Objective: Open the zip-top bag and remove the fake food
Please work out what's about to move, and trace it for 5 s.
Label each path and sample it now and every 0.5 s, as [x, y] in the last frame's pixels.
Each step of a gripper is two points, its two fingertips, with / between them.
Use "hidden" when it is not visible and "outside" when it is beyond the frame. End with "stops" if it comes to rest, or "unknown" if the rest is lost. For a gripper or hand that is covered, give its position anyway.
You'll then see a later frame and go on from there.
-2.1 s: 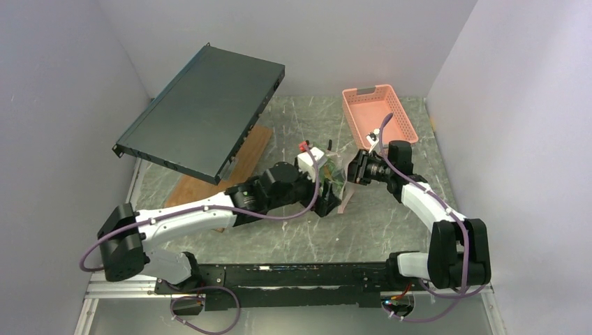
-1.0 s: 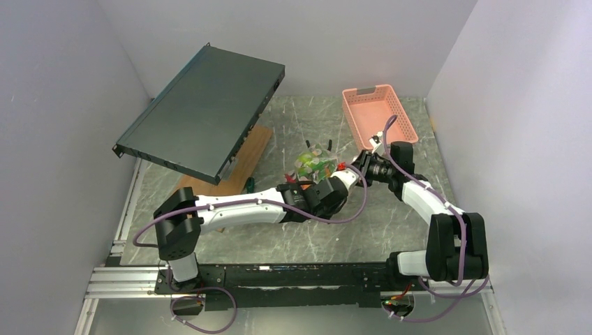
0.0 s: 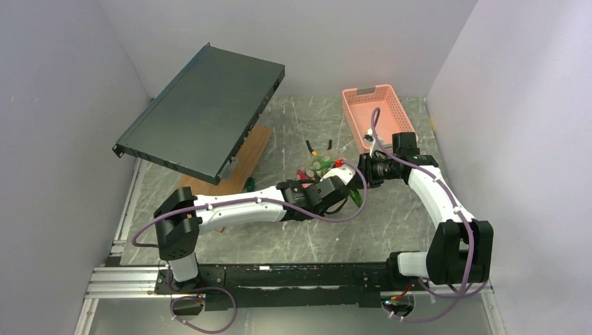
dark green cucumber: [351, 191] [355, 192] [357, 192] [362, 192] [368, 188] [387, 170] [395, 145] [388, 125] [382, 115] [378, 120] [376, 125]
long green chili pepper: hidden hidden hidden hidden hidden [322, 178] [321, 180] [319, 183] [318, 186] stops
green and orange mango: hidden [338, 192] [338, 193] [337, 192] [334, 186] [333, 181] [332, 182] [331, 185] stops
robot's left gripper: [320, 200]/[320, 200] [329, 198]/[329, 198] [331, 198]/[331, 198] [330, 197]/[330, 197] [324, 189]/[324, 189] [319, 178]/[319, 178] [316, 183]/[316, 183] [313, 188]/[313, 188] [312, 194]/[312, 194] stops
robot's right gripper: [346, 186]/[349, 185] [346, 193]/[355, 188] [350, 194]/[359, 186] [357, 193]/[359, 192] [380, 201]/[383, 197] [409, 199]/[413, 194] [403, 160]/[409, 157] [391, 133]/[395, 133] [385, 119]/[389, 118] [379, 123]/[388, 121] [370, 135]/[383, 127]

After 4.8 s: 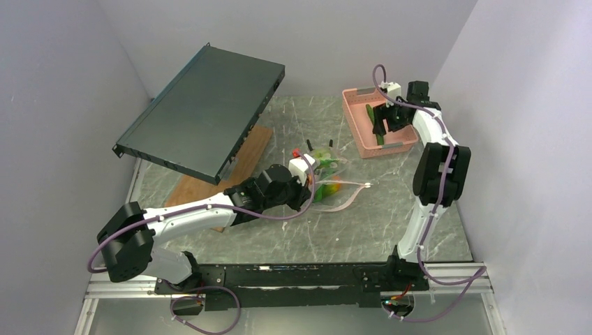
clear zip-top bag: [329, 182] [330, 183] [331, 184] [335, 188] [336, 184] [338, 181] [338, 182] [337, 185] stops
green and orange mango: [329, 189] [330, 189] [330, 189] [329, 187] hidden hidden hidden hidden [344, 194] stops
robot's left gripper: [312, 195]/[312, 195] [312, 195]/[312, 195] [314, 198]/[314, 198] [325, 206]/[325, 206] [340, 197]/[340, 197] [351, 192]/[351, 192] [355, 188]/[357, 189] [352, 194]/[352, 194] [353, 200]/[353, 200] [351, 205]/[351, 205] [351, 205]/[351, 205]
robot's right gripper: [373, 132]/[387, 126] [373, 138]/[380, 134] [378, 152]/[380, 151] [385, 158]/[391, 154] [366, 200]/[368, 191] [361, 188]/[362, 186] [358, 178]/[360, 175] [357, 194]/[359, 184] [351, 212]/[348, 199] [349, 221]/[346, 207] [344, 218]/[340, 200]

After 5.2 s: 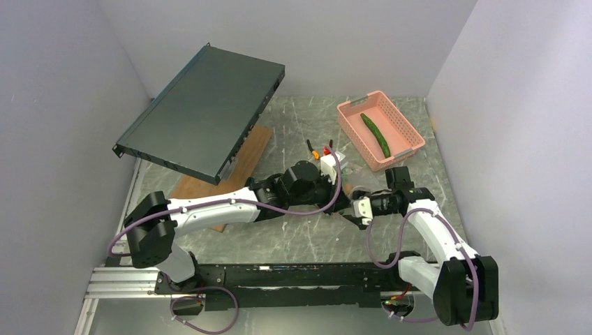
clear zip-top bag: [339, 189] [339, 190] [341, 191] [345, 191] [349, 196] [351, 203] [352, 207] stops
long green chili pepper: hidden hidden [340, 207] [345, 208] [350, 204] [350, 199] [350, 191] [346, 187] [353, 165] [363, 137] [375, 131]
green and orange mango: [345, 196] [346, 197] [350, 199] [353, 200] [357, 206] [359, 210] [358, 212] [358, 224] stops
robot's left gripper: [352, 204]/[352, 204] [352, 207]/[352, 207] [343, 205]/[343, 205] [339, 203]/[339, 203] [340, 202]/[340, 202] [339, 205]/[339, 205] [339, 206]/[339, 206] [335, 207]/[335, 207] [332, 203]/[332, 203] [330, 203]/[330, 203] [326, 204]/[326, 204]
robot's right gripper: [341, 216]/[338, 199] [337, 211]/[337, 207] [344, 209]/[344, 206] [349, 210]/[348, 206] [351, 203]/[350, 199] [344, 196]/[344, 193] [343, 181]/[343, 179] [344, 170]/[345, 169] [354, 145]/[355, 143] [366, 122]/[366, 119] [378, 101]/[380, 100]

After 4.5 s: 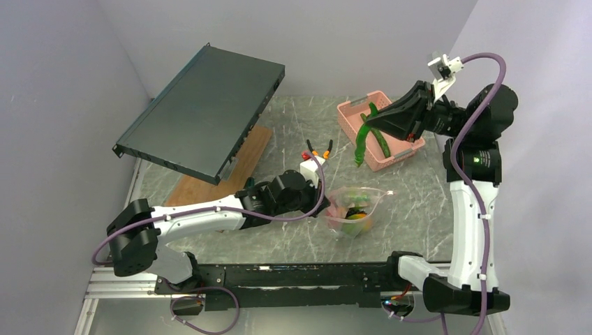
clear zip-top bag: [353, 210] [351, 212] [350, 213] [347, 214] [345, 215] [343, 216] [342, 216] [344, 214] [349, 212] [351, 209] [354, 210]
long green chili pepper: [364, 135] [377, 131] [390, 127] [393, 121] [391, 105] [388, 126] [378, 135] [372, 140] stops
green and orange mango: [357, 223] [355, 224] [352, 225] [350, 226] [347, 227] [345, 228] [343, 228] [344, 226] [350, 222] [357, 218] [359, 221]
robot's left gripper: [330, 203]/[330, 203] [326, 204]/[326, 204] [323, 206]/[323, 206] [319, 207]/[319, 207] [317, 207]/[317, 207] [314, 207]/[314, 207] [312, 205]/[312, 205] [312, 205]/[312, 205] [327, 201]/[327, 201] [338, 198]/[338, 198] [343, 205]/[343, 205]
robot's right gripper: [367, 118]/[367, 116] [378, 102]/[381, 101] [386, 108]/[389, 107] [382, 105]/[385, 104] [382, 87]/[385, 86] [376, 107]/[378, 106] [367, 114]/[381, 110] [359, 138]/[368, 121] [344, 201]/[343, 190] [350, 207]/[351, 203] [354, 214]/[354, 209]

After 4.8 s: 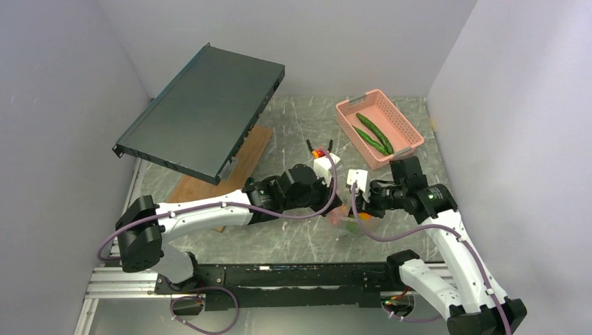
clear zip-top bag: [353, 210] [354, 209] [354, 209] [354, 208] [354, 208] [353, 207] [352, 207] [349, 210] [344, 212] [342, 215] [340, 215]
green and orange mango: [359, 220] [358, 223] [357, 224] [356, 225] [355, 225] [354, 224] [354, 224] [353, 223] [349, 217] [345, 208] [344, 199]
robot's left gripper: [342, 203]/[342, 203] [346, 206]/[346, 206] [344, 214]/[344, 214] [343, 217]/[343, 217] [342, 219]/[342, 219] [339, 221]/[339, 221] [334, 217]/[334, 217] [328, 212]/[328, 212] [325, 207]/[325, 207] [324, 203]/[324, 203] [324, 200]/[324, 200]
robot's right gripper: [353, 208]/[354, 204] [355, 226]/[354, 219] [355, 234]/[352, 222] [355, 236]/[351, 219] [356, 238]/[350, 218] [357, 234]/[353, 219] [358, 236]/[353, 221] [355, 230]/[350, 213] [352, 227]/[348, 210] [347, 219]/[344, 201] [341, 207]/[342, 191]

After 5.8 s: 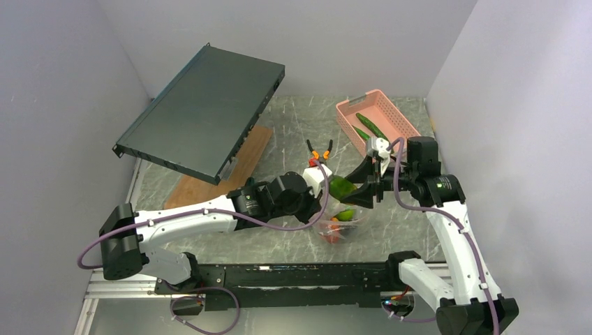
green and orange mango: [345, 190] [348, 176] [353, 162] [365, 153] [376, 144] [380, 141] stops
robot's left gripper: [321, 209]/[321, 209] [319, 210]/[319, 210] [319, 211]/[319, 211] [316, 212]/[316, 212] [313, 213]/[313, 213] stops
robot's right gripper: [340, 197]/[342, 182] [345, 183]/[348, 170] [349, 167]/[354, 156] [358, 155]/[366, 148] [370, 146]/[382, 142] [377, 138]/[390, 137] [378, 137]/[390, 138] [380, 137]/[391, 138] [378, 138]/[389, 140] stops

